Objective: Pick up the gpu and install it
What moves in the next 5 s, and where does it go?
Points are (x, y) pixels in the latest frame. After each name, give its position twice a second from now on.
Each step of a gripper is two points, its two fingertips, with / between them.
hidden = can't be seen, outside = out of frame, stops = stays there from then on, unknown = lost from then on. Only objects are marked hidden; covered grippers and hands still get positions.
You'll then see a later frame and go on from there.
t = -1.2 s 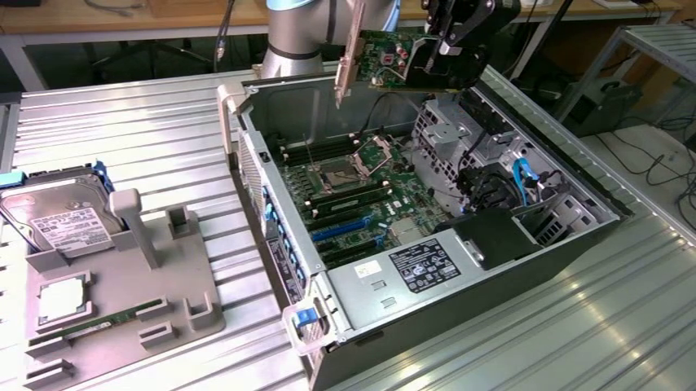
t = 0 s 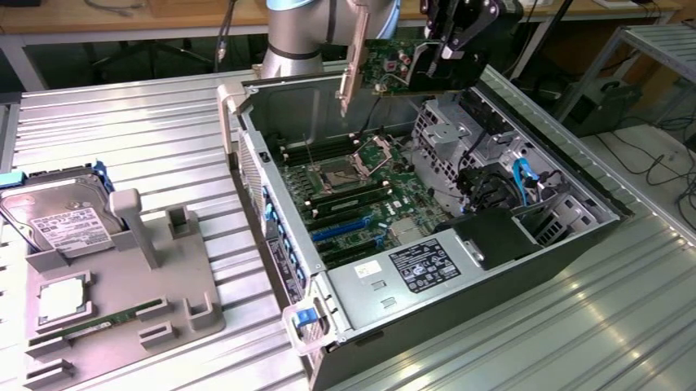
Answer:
green graphics card with metal bracket: (414, 65) (413, 69) (412, 73) (411, 76) (410, 80) (409, 81) (409, 83) (408, 84) (408, 86) stops
gripper: (429, 65)/(436, 74) (426, 70)/(433, 79) (424, 75)/(431, 85) (423, 77)/(430, 86) (423, 79)/(430, 88) (422, 80)/(429, 89) (422, 82)/(429, 91) (421, 83)/(428, 92) (421, 84)/(428, 93) stops

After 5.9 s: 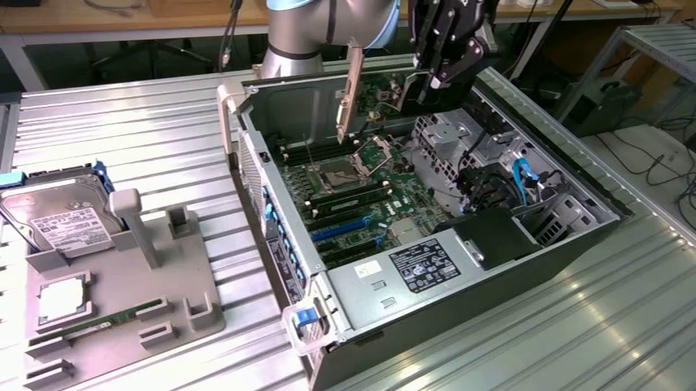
green graphics card with metal bracket: (406, 96) (405, 98) (404, 101) (403, 105) (402, 109) (401, 112) (400, 115) (399, 119) (398, 122) (397, 126) (396, 129)
gripper: (418, 92)/(425, 101) (417, 94)/(425, 103) (417, 97)/(424, 106) (416, 101)/(424, 111) (415, 105)/(423, 114) (414, 109)/(422, 118) (414, 112)/(421, 121) (413, 115)/(420, 124) (412, 119)/(419, 128) (411, 122)/(419, 131) (411, 125)/(419, 134)

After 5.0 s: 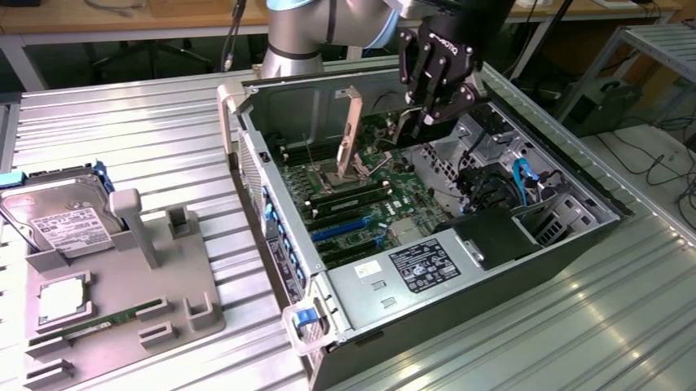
green graphics card with metal bracket: (396, 129) (395, 132) (394, 135) (393, 138) (392, 141) (391, 144) (390, 147) (390, 149) stops
gripper: (411, 125)/(419, 134) (411, 128)/(418, 137) (410, 131)/(418, 140) (409, 134)/(417, 143) (408, 137)/(416, 146) (407, 141)/(414, 150) (406, 142)/(414, 152) (405, 147)/(412, 156) (403, 150)/(411, 159) stops

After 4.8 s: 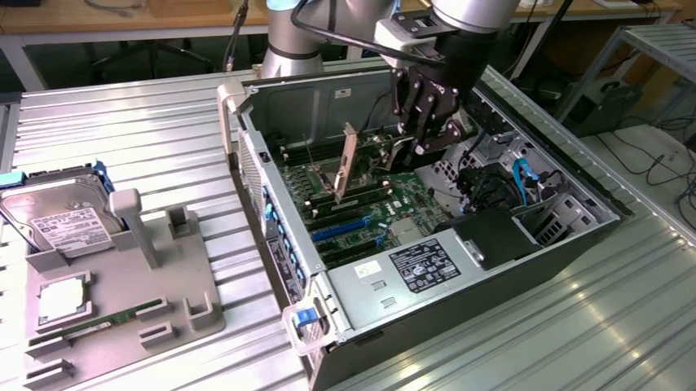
green graphics card with metal bracket: (388, 154) (387, 155) (385, 157) (384, 159) (383, 161) (382, 163) (381, 165) stops
gripper: (404, 153)/(411, 162) (402, 153)/(409, 162) (400, 158)/(407, 167) (398, 162)/(405, 171) (398, 163)/(404, 172) stops

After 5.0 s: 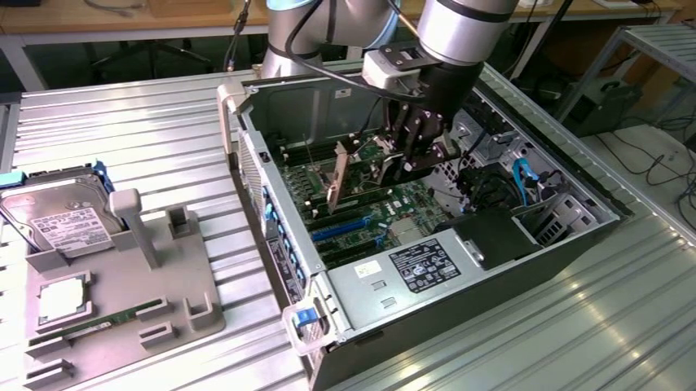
green graphics card with metal bracket: (378, 169) (377, 171) (376, 173) (374, 174) (373, 176) (372, 178) (372, 180) (371, 182) (370, 185) stops
gripper: (395, 168)/(401, 177) (394, 168)/(400, 177) (392, 169)/(398, 178) (390, 172)/(396, 181) (389, 173)/(395, 182) (388, 175)/(394, 184) (388, 177)/(394, 186) (387, 181)/(393, 190) (385, 183)/(391, 192) stops

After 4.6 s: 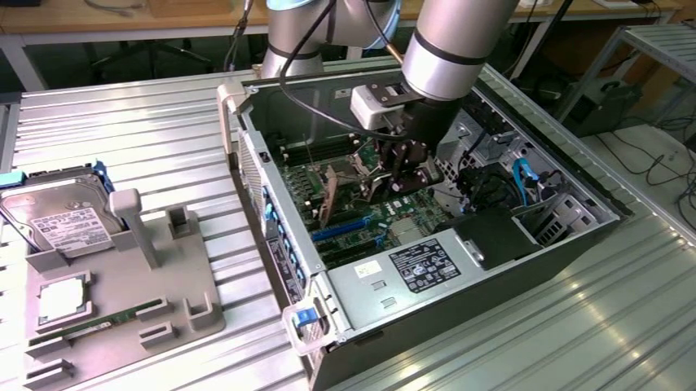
green graphics card with metal bracket: (369, 189) (368, 190) (367, 192) (367, 193) (361, 196) (355, 199) (349, 201) (345, 203) (341, 205) (339, 208) (337, 211)
gripper: (384, 186)/(390, 195) (383, 188)/(389, 197) (382, 189)/(388, 198) (382, 191)/(388, 200) (383, 192)/(389, 201) (371, 197)/(376, 206) (366, 198)/(371, 207) (361, 201)/(366, 210) (356, 203)/(361, 213) stops

